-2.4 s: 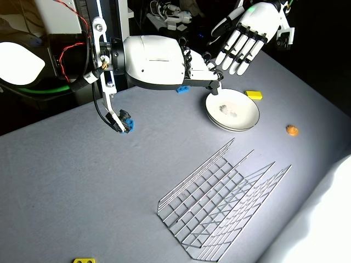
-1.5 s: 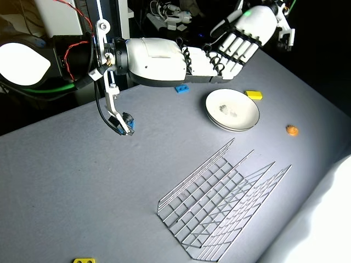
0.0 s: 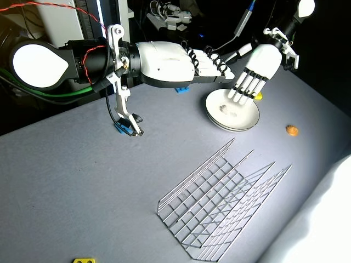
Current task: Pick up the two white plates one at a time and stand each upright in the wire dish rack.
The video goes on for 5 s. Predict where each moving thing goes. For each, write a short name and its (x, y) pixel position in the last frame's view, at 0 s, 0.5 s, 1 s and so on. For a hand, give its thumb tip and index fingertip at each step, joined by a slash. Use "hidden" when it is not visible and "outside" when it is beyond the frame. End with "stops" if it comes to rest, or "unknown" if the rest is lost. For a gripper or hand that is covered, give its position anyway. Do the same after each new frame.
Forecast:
white plate: (233, 110) (233, 110) (233, 110) (231, 111) (228, 113) (226, 116) stops
left robot hand: (173, 78)/(228, 71) (169, 83)/(226, 78) (168, 85)/(228, 79) (170, 88)/(231, 77) (171, 95)/(230, 79) (174, 102)/(230, 82) (185, 114)/(234, 94) (196, 126)/(238, 106) (203, 127)/(232, 111) (207, 125)/(225, 113) (206, 123)/(224, 111)
right robot hand: (225, 62)/(229, 98) (226, 63)/(230, 98) (226, 64)/(229, 99) (223, 66)/(225, 101) (217, 68)/(218, 105) (213, 70)/(212, 107) (211, 72)/(213, 108) (210, 74)/(214, 108) (210, 74)/(214, 108) (212, 72)/(217, 106) (219, 66)/(224, 101)

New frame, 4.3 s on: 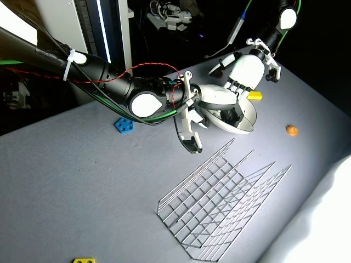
white plate: (227, 116) (226, 115) (225, 114) (224, 112) (222, 108) (220, 105) (226, 102) (234, 99) (237, 97) (256, 102) (255, 127)
left robot hand: (207, 126)/(226, 113) (206, 124)/(224, 112) (206, 122)/(223, 110) (207, 117)/(223, 108) (209, 107)/(227, 104) (211, 99)/(229, 98) (215, 91)/(235, 92) (223, 85)/(244, 87) (225, 83)/(247, 87) (241, 85)/(267, 90) (244, 108)/(269, 118)
right robot hand: (210, 74)/(214, 108) (216, 68)/(221, 103) (222, 63)/(228, 97) (231, 58)/(240, 93) (239, 57)/(252, 92) (241, 58)/(254, 92) (241, 58)/(254, 92) (241, 58)/(254, 92) (238, 59)/(250, 94) (233, 64)/(245, 99) (229, 69)/(240, 104)

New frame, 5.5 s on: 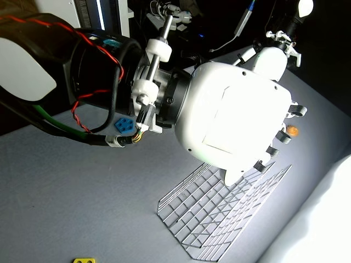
white plate: (250, 140) (244, 149) (241, 157) (239, 168) (235, 178) (228, 188) (222, 196) (220, 201) (222, 204) stops
left robot hand: (240, 122)/(262, 131) (239, 127)/(259, 141) (238, 132)/(258, 150) (239, 141)/(258, 161) (236, 152)/(253, 172) (230, 161)/(246, 182) (225, 170)/(240, 191) (220, 176)/(237, 196) (228, 179)/(242, 199) (234, 172)/(258, 201) (238, 167)/(270, 198)
right robot hand: (229, 70)/(240, 105) (229, 71)/(240, 105) (229, 71)/(240, 105) (230, 72)/(241, 106) (230, 73)/(241, 106) (230, 73)/(242, 106) (230, 73)/(242, 107) (230, 73)/(242, 107) (230, 73)/(242, 107) (232, 74)/(244, 108) (233, 75)/(246, 108)

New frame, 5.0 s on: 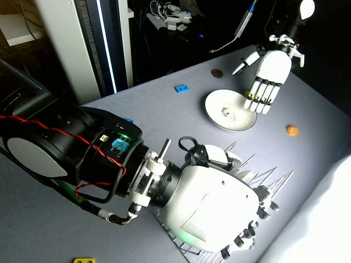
white plate: (231, 111) (231, 111) (231, 111) (234, 112) (238, 113) (245, 115) (245, 115) stops
left robot hand: (238, 167)/(270, 198) (249, 154)/(295, 188) (255, 140)/(312, 172) (239, 118)/(295, 131) (221, 101)/(279, 98) (201, 106)/(268, 94) (206, 109)/(260, 96) (216, 116)/(266, 100) (219, 117)/(262, 106) (222, 119)/(256, 109) (224, 119)/(249, 110)

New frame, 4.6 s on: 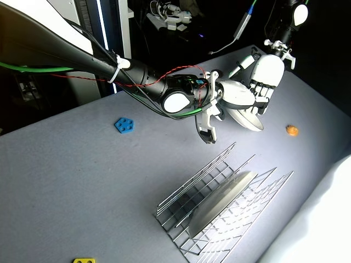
white plate: (243, 115) (242, 114) (239, 114) (229, 113) (218, 108) (218, 99) (222, 93) (230, 101) (237, 108) (247, 114) (260, 113)
left robot hand: (223, 119)/(254, 110) (225, 119)/(248, 110) (225, 119)/(241, 110) (215, 117)/(233, 109) (206, 106)/(226, 103) (206, 92)/(228, 92) (212, 83)/(232, 85) (220, 89)/(240, 93) (228, 94)/(248, 101) (239, 99)/(260, 107) (251, 97)/(272, 106)
right robot hand: (229, 77)/(242, 110) (229, 76)/(242, 110) (229, 75)/(243, 109) (236, 72)/(250, 106) (241, 70)/(257, 104) (243, 70)/(261, 105) stops

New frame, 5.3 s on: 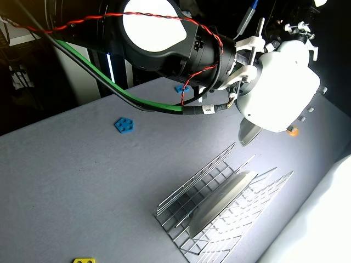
white plate: (222, 204) (222, 204) (222, 204) (222, 204) (222, 204) (222, 204) (221, 206) (216, 211) (212, 217) stops
white plate: (265, 108) (269, 105) (273, 102) (273, 103) (260, 117) (250, 135) (243, 151) (237, 159) (233, 163) (231, 165) (230, 165)
left robot hand: (257, 92)/(278, 101) (259, 90)/(281, 97) (261, 87)/(285, 93) (261, 88)/(285, 93) (250, 101)/(273, 109) (242, 119)/(263, 129) (236, 135)/(256, 146) (230, 142)/(250, 153) (226, 147)/(244, 157) (224, 149)/(241, 159) (223, 149)/(241, 159)

